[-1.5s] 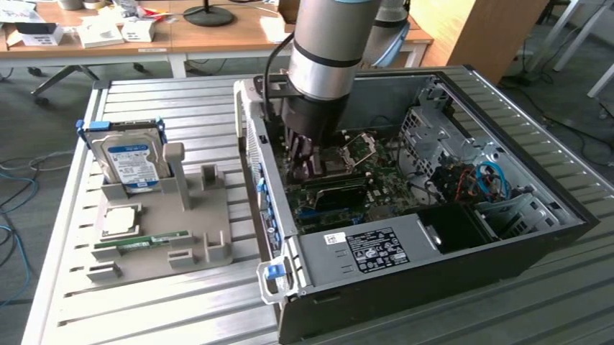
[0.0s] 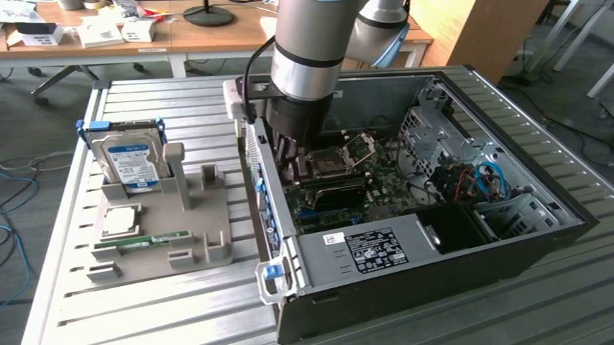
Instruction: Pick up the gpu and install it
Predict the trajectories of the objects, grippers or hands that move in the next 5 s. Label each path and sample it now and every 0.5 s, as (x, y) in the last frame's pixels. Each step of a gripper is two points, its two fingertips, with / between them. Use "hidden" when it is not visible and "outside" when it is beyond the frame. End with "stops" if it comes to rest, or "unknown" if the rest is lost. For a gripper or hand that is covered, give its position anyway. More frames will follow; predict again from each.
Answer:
gripper: (282, 184)/(283, 185) (282, 184)/(282, 184) (284, 184)/(284, 184) (290, 182)/(290, 183) (297, 181)/(297, 181) (307, 179)/(307, 179) (316, 177)/(316, 177) (323, 175)/(323, 176) (325, 175)/(325, 175) stops

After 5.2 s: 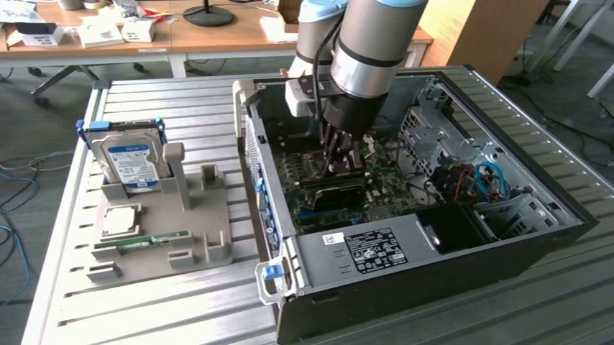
gripper: (328, 176)/(328, 176) (328, 177)/(328, 177) (327, 180)/(328, 180) (327, 183)/(327, 183) (327, 184)/(327, 184) stops

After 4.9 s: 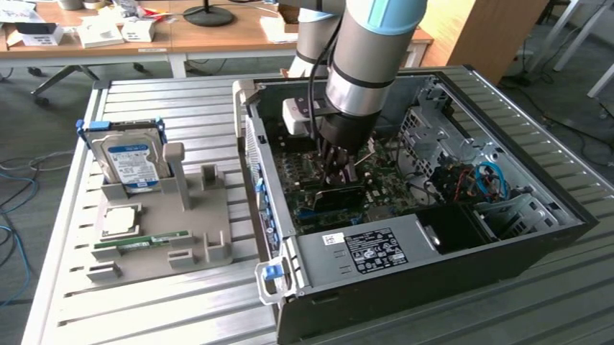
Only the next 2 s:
gripper: (325, 188)/(325, 188) (325, 187)/(326, 187) (327, 181)/(327, 182) (328, 175)/(328, 175) (330, 169)/(330, 169)

